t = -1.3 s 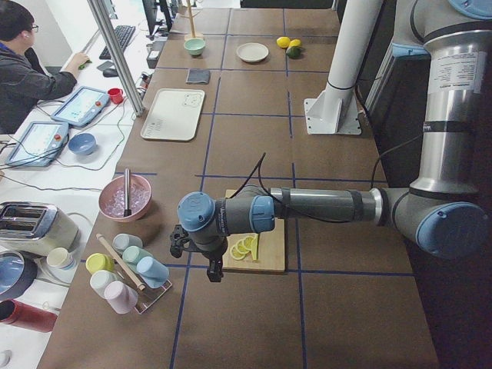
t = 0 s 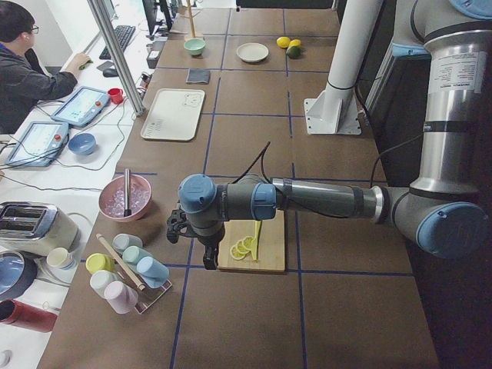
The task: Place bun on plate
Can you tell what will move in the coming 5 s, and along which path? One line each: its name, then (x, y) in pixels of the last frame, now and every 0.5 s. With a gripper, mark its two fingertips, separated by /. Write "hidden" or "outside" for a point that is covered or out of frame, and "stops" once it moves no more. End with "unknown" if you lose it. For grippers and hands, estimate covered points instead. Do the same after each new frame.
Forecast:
round cream plate: (252, 52) (252, 52) (252, 52) (252, 52) (252, 52) (251, 50) (245, 40) (239, 37) (231, 46) (233, 64) (240, 87)
robot's left gripper: (215, 264)/(219, 236) (213, 256)/(217, 229) (212, 256)/(216, 228) (212, 255)/(216, 228) (212, 255)/(216, 228) (211, 255)/(216, 228) (210, 250)/(215, 223) (211, 222)/(214, 199) (215, 207)/(217, 187) (223, 195)/(223, 176) (229, 197)/(229, 178)
robot's right gripper: (238, 11)/(239, 6) (239, 30)/(240, 24) (250, 42)/(250, 36) (253, 45)/(253, 39) (253, 46)/(253, 42) (253, 44)/(253, 44) (249, 34)/(249, 34) (240, 28)/(240, 28) (233, 36)/(233, 36) (235, 57)/(235, 57) (243, 77)/(244, 76)

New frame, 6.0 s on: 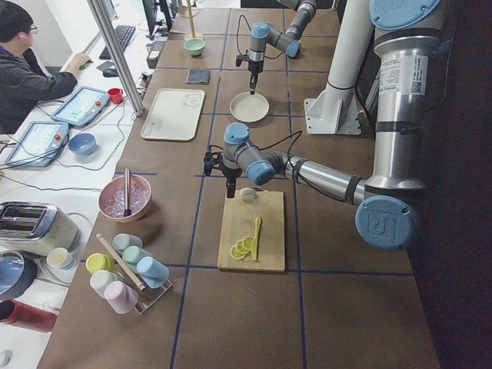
small white bun: (248, 194) (248, 194) (248, 194) (248, 194) (248, 194) (248, 192) (247, 190) (245, 174) (242, 150) (240, 126) (245, 118)
robot's left gripper: (230, 197)/(230, 179) (230, 197)/(231, 179) (238, 196)/(238, 179) (249, 204)/(249, 186) (252, 204)/(252, 187) (251, 201)/(251, 190) (250, 197)/(250, 190) (250, 188)/(250, 184) (243, 165)/(243, 161) (245, 131)/(244, 127) (255, 115)/(255, 112)
robot's right gripper: (252, 94)/(252, 94) (251, 96)/(252, 93) (244, 87)/(248, 81) (239, 75)/(242, 68) (236, 70)/(240, 63) (236, 70)/(239, 62) (236, 70)/(239, 62) (236, 64)/(239, 56) (233, 40)/(234, 33) (236, 18)/(235, 12) (241, 8)/(239, 3)

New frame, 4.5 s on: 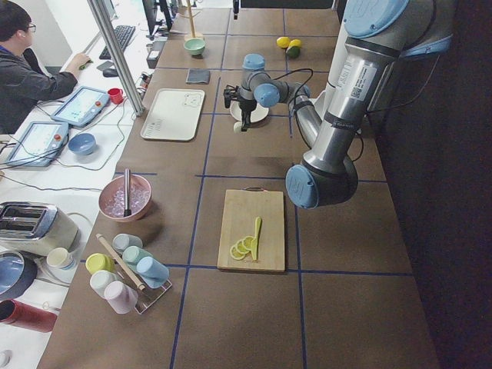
small white bun: (240, 127) (244, 119) (249, 110) (249, 110) (248, 111) (248, 112) (248, 112) hidden hidden hidden (248, 112)
robot's left gripper: (244, 132)/(244, 129) (255, 115)/(254, 112) (254, 111)/(254, 108) (252, 112)/(251, 108) (252, 114)/(251, 106) (241, 110)/(241, 99) (225, 128)/(228, 116) (200, 160)/(208, 145) (190, 214)/(202, 193) (204, 268)/(214, 241) (211, 281)/(217, 253)
robot's right gripper: (235, 19)/(235, 13) (241, 9)/(239, 3) stops

